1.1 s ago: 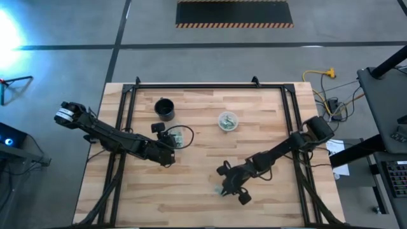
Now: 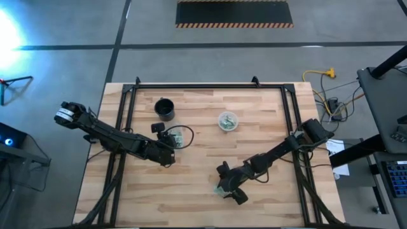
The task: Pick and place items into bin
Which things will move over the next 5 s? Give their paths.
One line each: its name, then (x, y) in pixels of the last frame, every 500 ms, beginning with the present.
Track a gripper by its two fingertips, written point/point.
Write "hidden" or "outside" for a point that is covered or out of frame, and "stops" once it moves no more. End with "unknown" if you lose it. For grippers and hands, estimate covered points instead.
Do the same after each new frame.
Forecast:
small green packet: (221, 190) (220, 190) (220, 190) (222, 180) (224, 155) (226, 131) hidden hidden hidden hidden (228, 120)
robot's left gripper: (176, 135)/(178, 141) (176, 135)/(178, 141) (176, 135)/(178, 141) (176, 135)/(178, 141) (176, 135)/(178, 141) (176, 135)/(178, 141) (176, 135)/(178, 141) (176, 135)/(178, 141) (176, 135)/(178, 141) (182, 124)/(185, 130) (182, 117)/(183, 125)
robot's right gripper: (224, 197)/(218, 188) (223, 195)/(219, 188) (223, 192)/(221, 190) (222, 190)/(222, 189) (223, 169)/(222, 168) (225, 135)/(225, 134) (228, 120)/(228, 119) (225, 121)/(225, 120) (224, 122)/(225, 117) (223, 121)/(224, 116) (244, 124)/(244, 119)

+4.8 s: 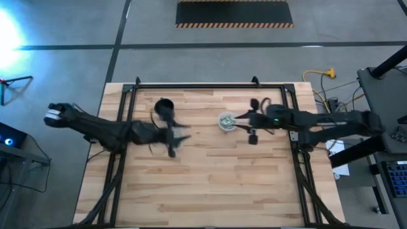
robot's left gripper: (191, 128)/(192, 135) (165, 113)/(167, 121) (157, 120)/(159, 127) (158, 123)/(160, 129) (161, 128)/(162, 135) (163, 129)/(163, 136) stops
robot's right gripper: (233, 125)/(234, 119) (256, 124)/(256, 119) (257, 133)/(257, 128) stops

